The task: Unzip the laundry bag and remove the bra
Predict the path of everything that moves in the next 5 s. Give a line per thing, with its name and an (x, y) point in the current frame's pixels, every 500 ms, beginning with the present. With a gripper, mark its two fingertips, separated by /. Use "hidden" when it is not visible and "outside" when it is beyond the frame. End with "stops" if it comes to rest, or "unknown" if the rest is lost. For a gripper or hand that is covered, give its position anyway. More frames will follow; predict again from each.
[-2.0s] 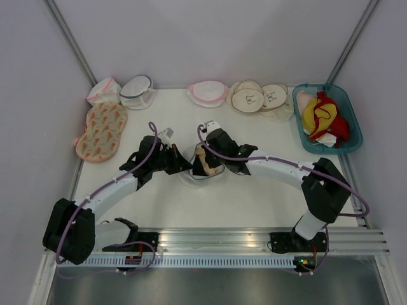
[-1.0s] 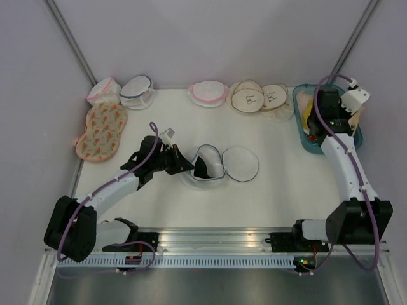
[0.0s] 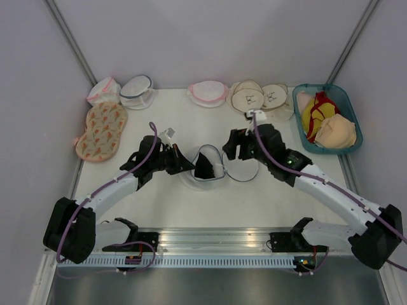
white mesh laundry bag with blue-grey trim: (217, 166) (217, 167) (215, 167) (214, 167) (213, 166) (214, 167) (214, 167) (214, 168) (213, 169) (212, 170) (209, 170)
black bra: (204, 167) (204, 167) (204, 167) (217, 153) (274, 121) (317, 106) (324, 103) (329, 103) stops
robot's right gripper: (225, 147)/(241, 143) (201, 172)/(216, 166) (201, 164)/(204, 163) (215, 148)/(215, 148) (296, 110)/(296, 110) (348, 100)/(348, 100) (338, 86)/(345, 96) (327, 76)/(345, 94) (252, 159)/(265, 163) (247, 172)/(258, 178) (243, 164)/(243, 164)

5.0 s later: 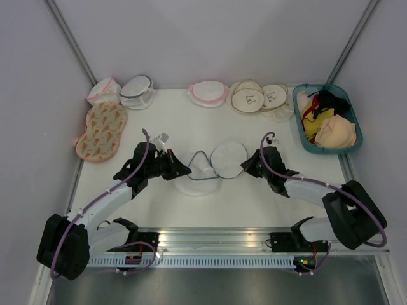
white mesh laundry bag with blue-grey trim: (209, 170) (196, 162) (201, 157) (208, 153) (208, 164) (204, 171) (205, 173) stops
robot's left gripper: (191, 171)/(191, 171) (189, 162)/(189, 162) (190, 156)/(190, 156) (196, 160)/(196, 160) (197, 158)/(197, 158) (198, 156)/(198, 156) (199, 156)/(199, 156) (197, 157)/(198, 156) (194, 167)/(202, 162) (185, 165)/(195, 166) (182, 168)/(192, 170)
robot's right gripper: (243, 164)/(243, 164) (205, 148)/(205, 148) (223, 152)/(223, 152) (237, 146)/(237, 146) (227, 160)/(227, 160) (203, 179)/(216, 171) (199, 178)/(221, 170) (252, 168)/(273, 163) (244, 175)/(267, 165) (246, 182)/(266, 174) (229, 197)/(248, 189)

